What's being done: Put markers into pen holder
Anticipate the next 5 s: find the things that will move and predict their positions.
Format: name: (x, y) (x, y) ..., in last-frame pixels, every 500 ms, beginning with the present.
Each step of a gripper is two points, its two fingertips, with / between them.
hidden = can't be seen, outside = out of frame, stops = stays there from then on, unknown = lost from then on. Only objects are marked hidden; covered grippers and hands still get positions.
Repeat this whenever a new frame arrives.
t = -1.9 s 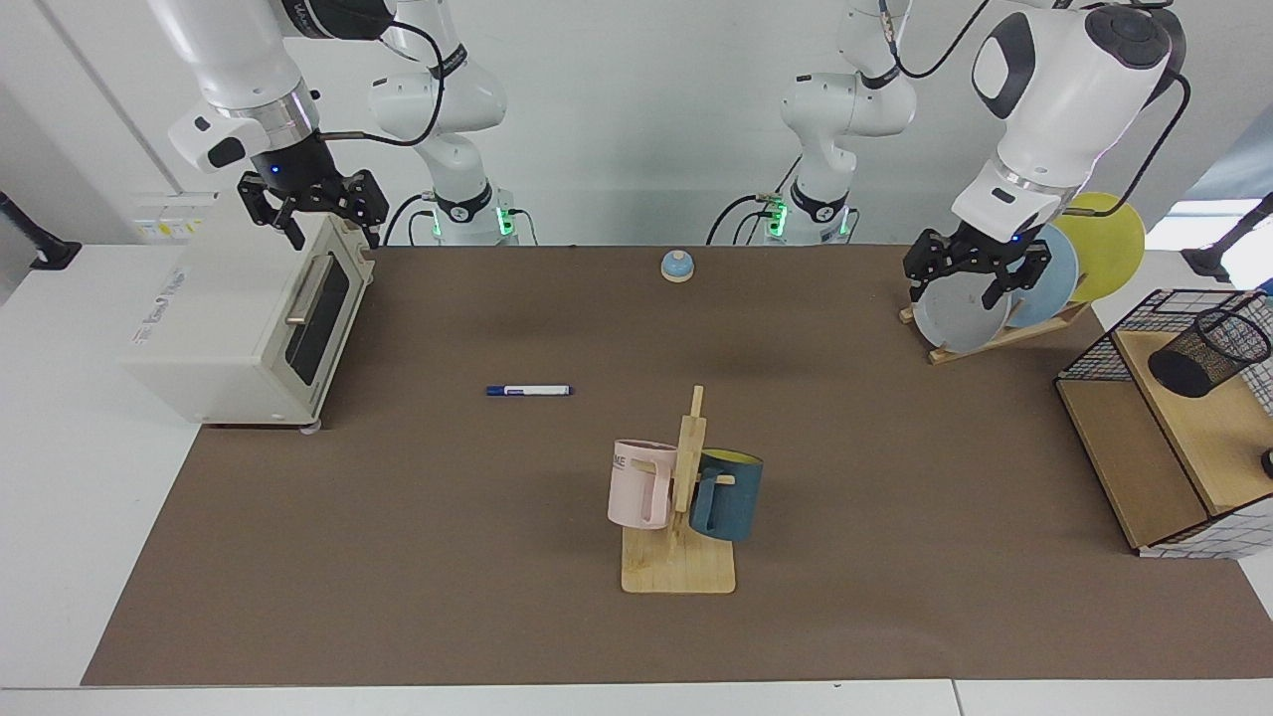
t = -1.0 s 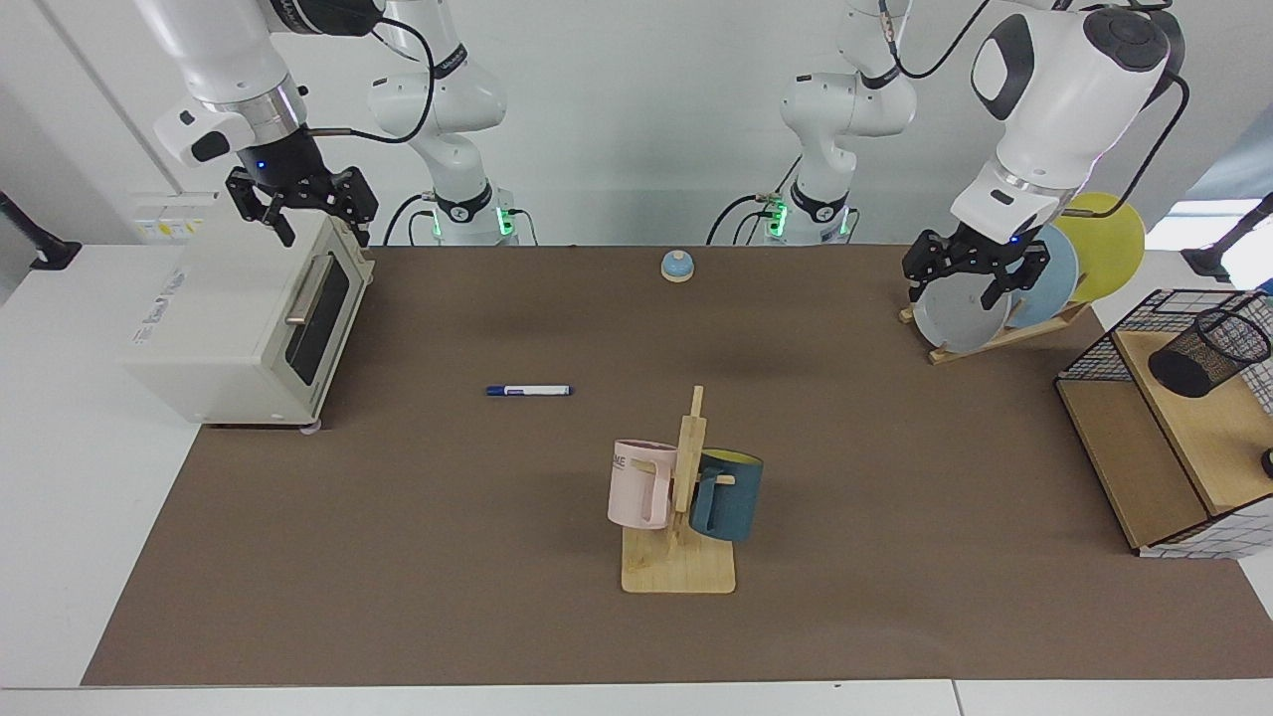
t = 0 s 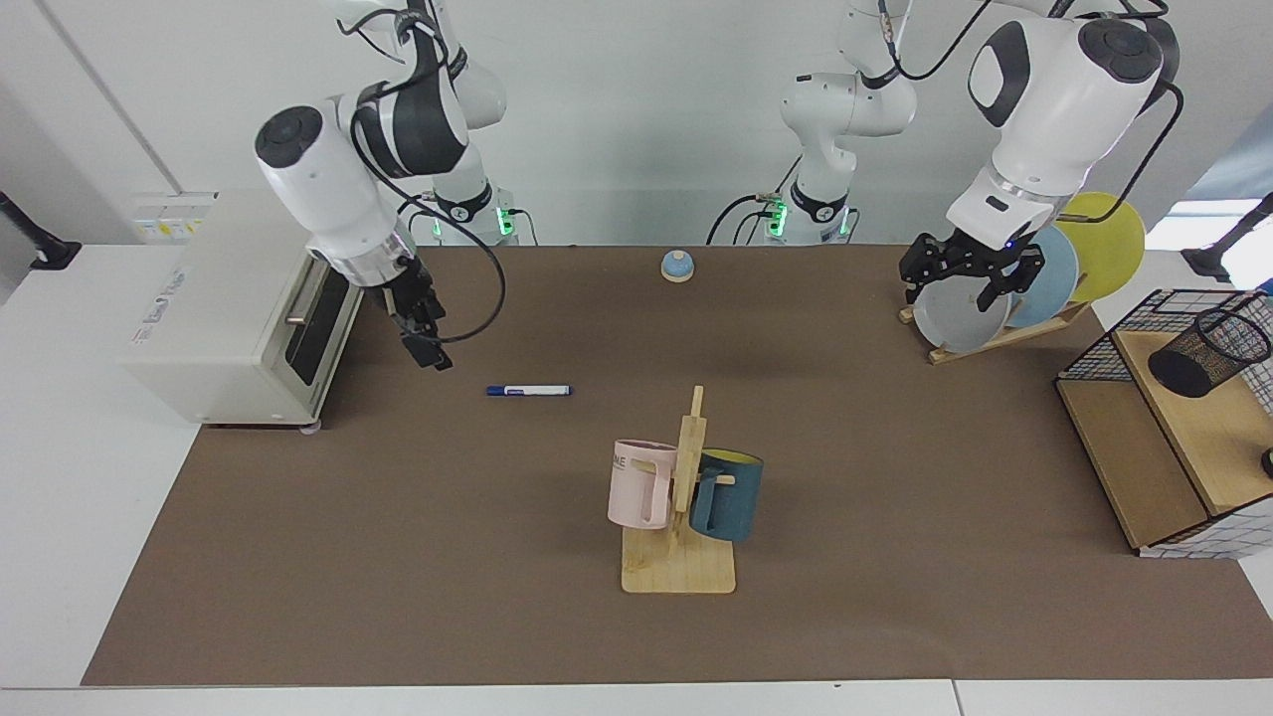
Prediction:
white marker with blue cap: (527, 390) (527, 390) (527, 390) (528, 390) (531, 390) (548, 381) (604, 336) (696, 275) (735, 258) (748, 249) (745, 251)
robot's left gripper: (912, 301)/(979, 307) (910, 301)/(976, 308) (907, 299)/(974, 305) (904, 298)/(970, 305) (903, 298)/(969, 305) (898, 295)/(965, 307) (861, 280)/(916, 318) (816, 278)/(847, 326) (786, 267)/(797, 317) (777, 242)/(784, 291) (767, 237)/(770, 268)
robot's right gripper: (438, 318)/(444, 364) (522, 359)/(513, 408) (515, 363)/(508, 410) (511, 361)/(507, 406) (506, 384)/(505, 394) (518, 389)/(517, 398) (560, 342)/(560, 351) (654, 284)/(655, 293) (693, 265)/(693, 273) (708, 258)/(709, 266) (706, 261)/(707, 269)

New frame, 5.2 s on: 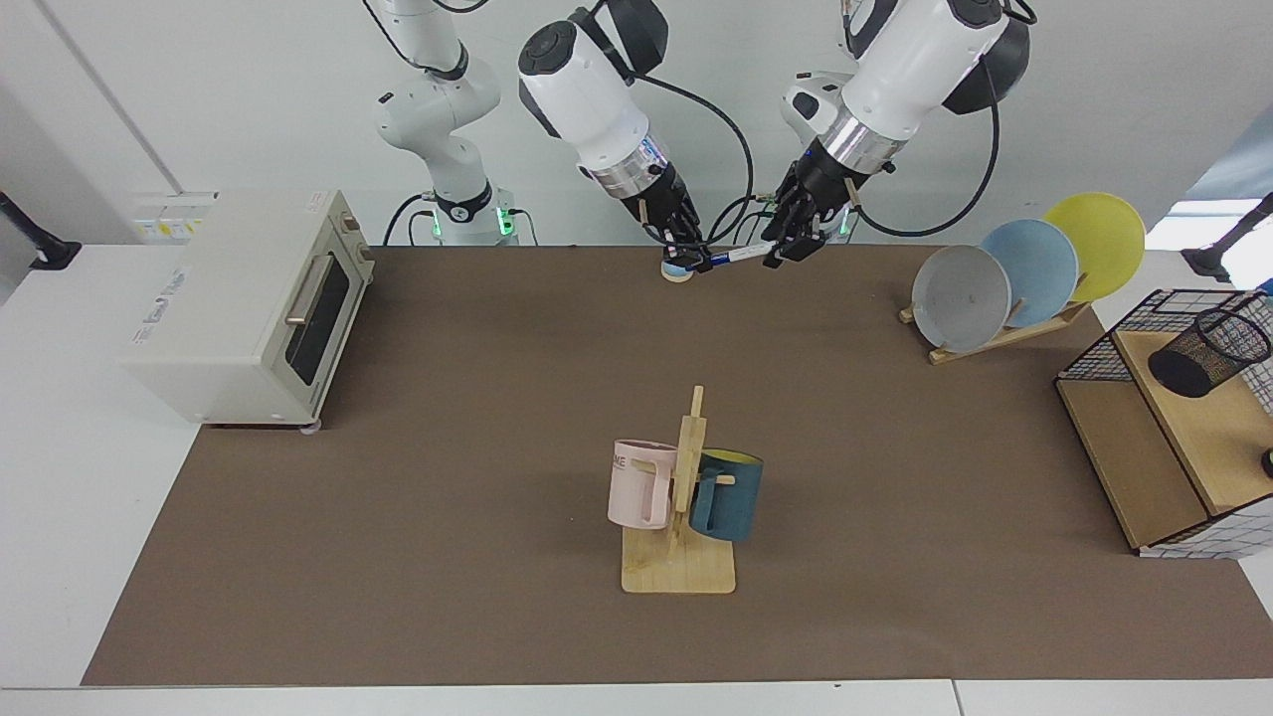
white marker with blue cap: (744, 253) (742, 257) (741, 269) (861, 306) (1006, 323) (1149, 305) (1239, 278) (1265, 292) (1258, 322) (1251, 335) (1242, 352)
robot's left gripper: (766, 241)/(768, 266) (765, 253)/(765, 262) (780, 259)/(781, 268) (895, 288)/(899, 296) (1040, 297)/(1047, 306) (1197, 266)/(1206, 275) outside outside outside outside outside
robot's right gripper: (706, 261)/(707, 269) (705, 263)/(705, 272) (663, 261)/(667, 293) (494, 280)/(524, 313) (346, 297)/(405, 306) (311, 268)/(377, 276) (296, 249)/(365, 256) (300, 251)/(369, 256) (302, 251)/(371, 256) (304, 251)/(373, 256) (313, 252)/(381, 255)

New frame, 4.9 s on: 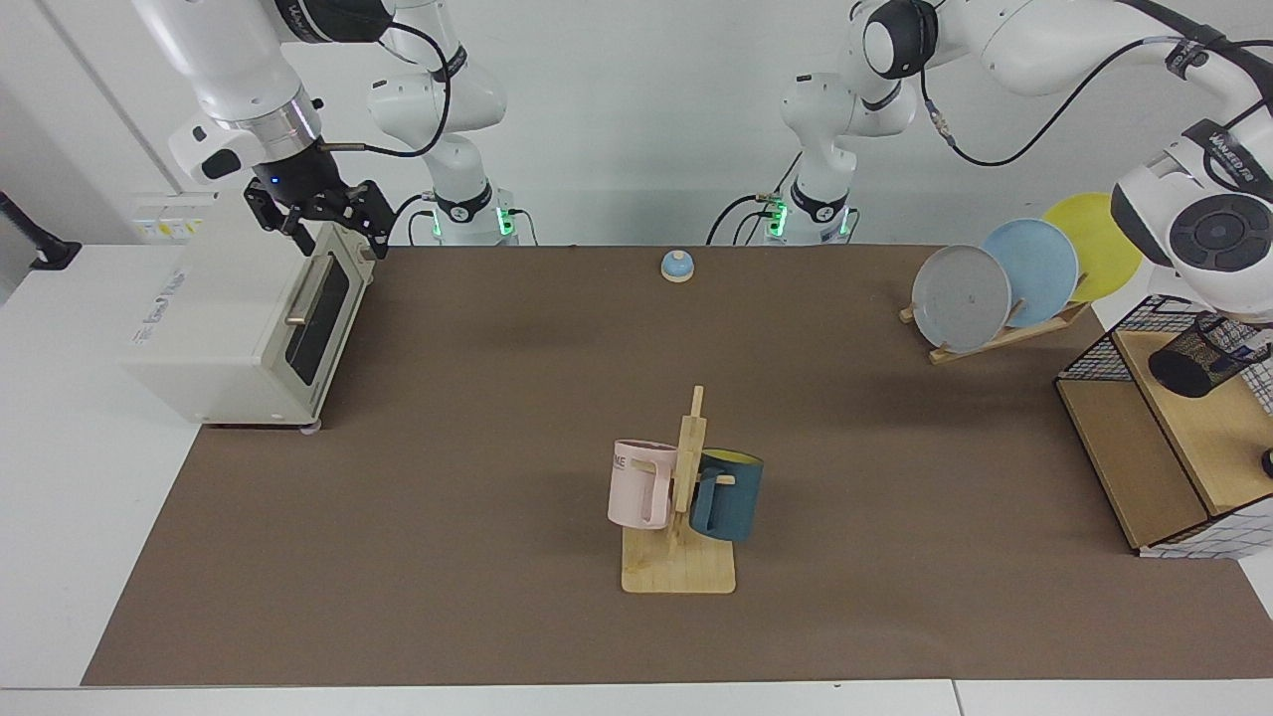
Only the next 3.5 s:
robot's left gripper: outside outside (1255, 296)/outside (1077, 325)/(1143, 368) (932, 329)/(999, 340) (952, 341)/(1017, 343) (971, 283)/(1040, 285) (963, 278)/(1033, 280)

